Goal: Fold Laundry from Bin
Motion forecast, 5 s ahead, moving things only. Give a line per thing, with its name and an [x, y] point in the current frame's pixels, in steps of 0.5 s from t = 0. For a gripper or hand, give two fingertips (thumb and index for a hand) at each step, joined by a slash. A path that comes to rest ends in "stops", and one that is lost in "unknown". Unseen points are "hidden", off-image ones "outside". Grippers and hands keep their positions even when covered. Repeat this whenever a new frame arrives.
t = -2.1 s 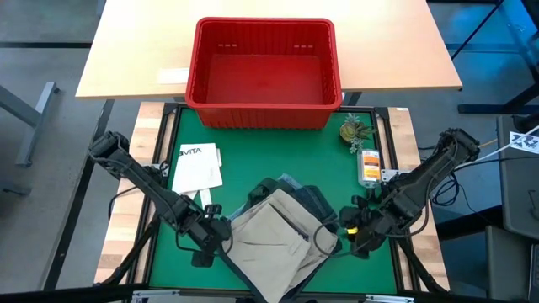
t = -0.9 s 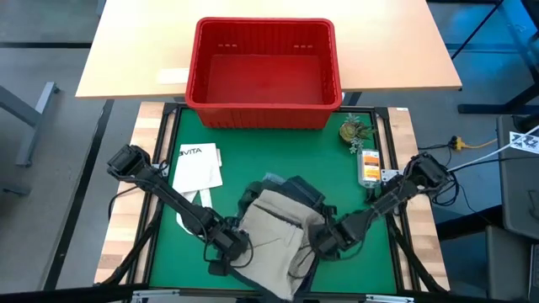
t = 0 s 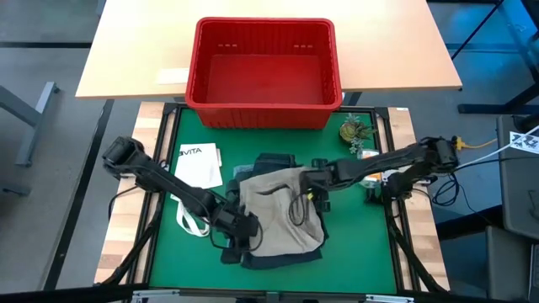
left gripper: [264, 231]/[259, 241] [257, 212]/[251, 229] [253, 219]/[245, 236] [250, 234]/[242, 248] [247, 249]/[239, 260] [248, 252]/[241, 261] [252, 247]/[247, 257] [253, 244]/[249, 253] [254, 241]/[250, 249] [249, 234]/[248, 241] [244, 228]/[243, 235]
right gripper: [291, 179]/[294, 191] [319, 169]/[323, 187] [333, 180]/[335, 199] [331, 208]/[331, 225] [328, 236]/[326, 251] [323, 246]/[319, 259] [314, 244]/[311, 255] [311, 243]/[307, 253] [307, 243]/[304, 251] [299, 241]/[296, 247] [292, 239]/[289, 245]

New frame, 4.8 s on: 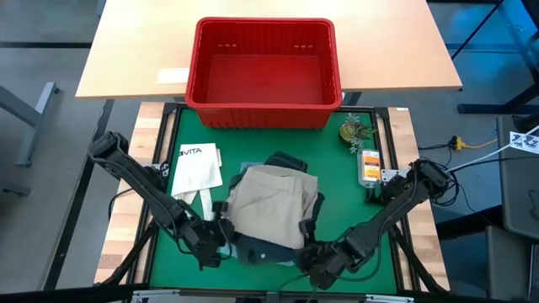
stack of folded pants: [273, 208] [272, 212] [271, 216] [271, 216] [271, 216] [271, 216] [269, 214] [267, 212] [265, 210] [262, 208] [260, 207]
right gripper: [292, 239]/[289, 245] [291, 240]/[288, 246] [291, 241]/[287, 247] [297, 242]/[291, 254] [317, 238]/[310, 254] [314, 225]/[314, 244] [305, 224]/[306, 240] [295, 225]/[297, 238] [289, 225]/[291, 234] [287, 222]/[289, 229] [286, 221]/[287, 226]

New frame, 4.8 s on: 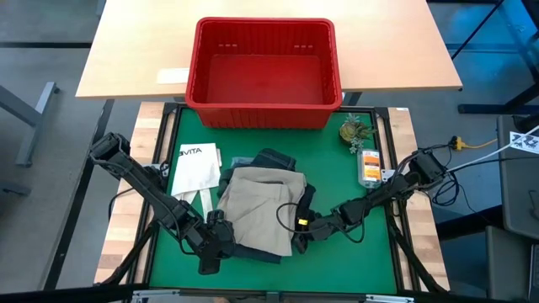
left gripper: [243, 229]/[241, 237] [231, 226]/[228, 237] [225, 206]/[220, 221] [225, 189]/[219, 206] [234, 187]/[228, 202] [243, 188]/[237, 201] [247, 189]/[243, 199] stops

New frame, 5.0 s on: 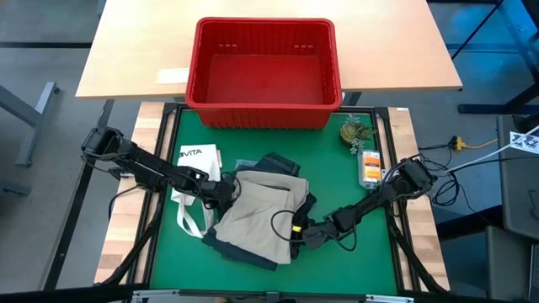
stack of folded pants: [260, 212] [260, 206] [259, 199] [260, 186] [261, 167] [260, 143] [262, 116] [265, 93] [270, 74] [274, 55] [269, 56]
left gripper: [246, 194]/[244, 197] [247, 186]/[245, 190] [247, 179]/[246, 182] [250, 165]/[249, 169] [251, 145]/[250, 149] [247, 121]/[246, 125] [244, 97]/[243, 101] [246, 78]/[246, 82] [251, 61]/[252, 65] [256, 45]/[257, 48] [254, 46]/[255, 50]
right gripper: [280, 229]/[281, 233] [280, 221]/[280, 225] [279, 212]/[279, 216] [281, 200]/[281, 204] [279, 183]/[279, 188] [274, 163]/[274, 167] [272, 138]/[271, 142] [273, 116]/[271, 119] [274, 98]/[272, 101] [275, 81]/[273, 83] [269, 77]/[267, 80]
hand on the left: outside outside outside outside outside outside outside outside outside [234, 268]/[219, 255] [233, 250]/[216, 238]
hand on the right: outside outside outside outside outside outside outside outside outside [311, 243]/[326, 238] [308, 227]/[323, 223]

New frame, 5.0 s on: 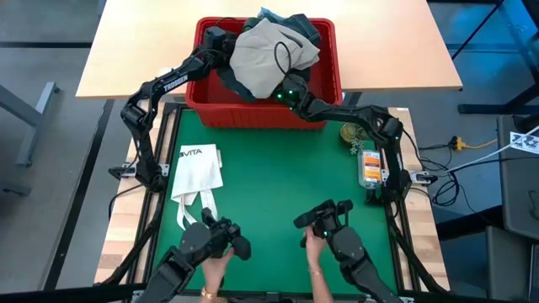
stack of folded pants: [269, 56] [267, 58] [265, 61] [263, 63] [261, 66] [259, 66] [257, 66] [256, 71] [256, 73] stops
left gripper: [254, 46]/[255, 50] [252, 46]/[253, 49] [250, 45]/[251, 49] [248, 45]/[249, 48] [239, 42]/[240, 46] [229, 36]/[228, 40] [223, 33]/[220, 41] [218, 33]/[212, 56] [224, 37]/[219, 60] [236, 45]/[230, 65] [248, 54]/[241, 71]
right gripper: [269, 77]/[267, 80] [268, 76]/[265, 79] [266, 75]/[264, 78] [264, 74]/[262, 77] [263, 72]/[260, 75] [261, 72]/[259, 74] [261, 70]/[257, 75] [262, 69]/[256, 77] [261, 68]/[254, 77] [263, 65]/[258, 76] [267, 62]/[264, 75]
hand on the left: [233, 250]/[216, 238] [226, 243]/[209, 232] [219, 237]/[202, 226] [212, 230]/[195, 221] [194, 228]/[178, 219] [176, 230]/[157, 222] [167, 232]/[144, 224] [153, 235]/[124, 230] [173, 242]/[149, 231] [190, 248]/[170, 233] [205, 252]/[186, 234]
hand on the right: [308, 227]/[323, 223] [307, 226]/[322, 222] [306, 224]/[322, 220] [305, 223]/[322, 219] [305, 223]/[322, 218] [306, 225]/[323, 219] [305, 227]/[324, 221] [309, 230]/[328, 223] [310, 231]/[330, 223] [319, 236]/[338, 227] [329, 242]/[348, 232]

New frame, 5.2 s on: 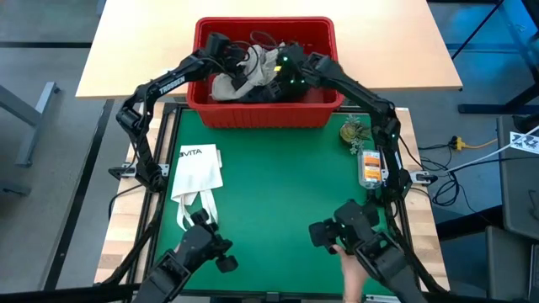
left gripper: [253, 57]/[245, 74] [254, 58]/[246, 74] [258, 61]/[252, 74] [262, 62]/[255, 74] [266, 69]/[260, 79] [270, 77]/[264, 84] [264, 73]/[259, 80] [255, 65]/[250, 73] [248, 66]/[244, 74] stops
right gripper: [269, 61]/[266, 74] [264, 59]/[264, 74] [259, 67]/[259, 79] [260, 70]/[259, 80] [260, 69]/[260, 79] [261, 68]/[261, 77] [266, 63]/[266, 72] [272, 58]/[272, 67] [256, 73]/[256, 81] stops
hand on the left: [211, 254]/[192, 235] [212, 256]/[192, 235] [216, 255]/[198, 232] [219, 258]/[201, 235] [225, 267]/[209, 246] [232, 276]/[217, 258] [224, 280]/[209, 261] [213, 283]/[197, 263] [206, 289]/[188, 269] stops
hand on the right: [334, 245]/[352, 234] [324, 233]/[345, 226] [321, 239]/[340, 228] [320, 242]/[338, 231] [323, 233]/[340, 224] [325, 225]/[342, 217] [329, 226]/[347, 218] [332, 231]/[353, 222] [315, 247]/[334, 237] [313, 247]/[331, 237] [315, 243]/[334, 233]

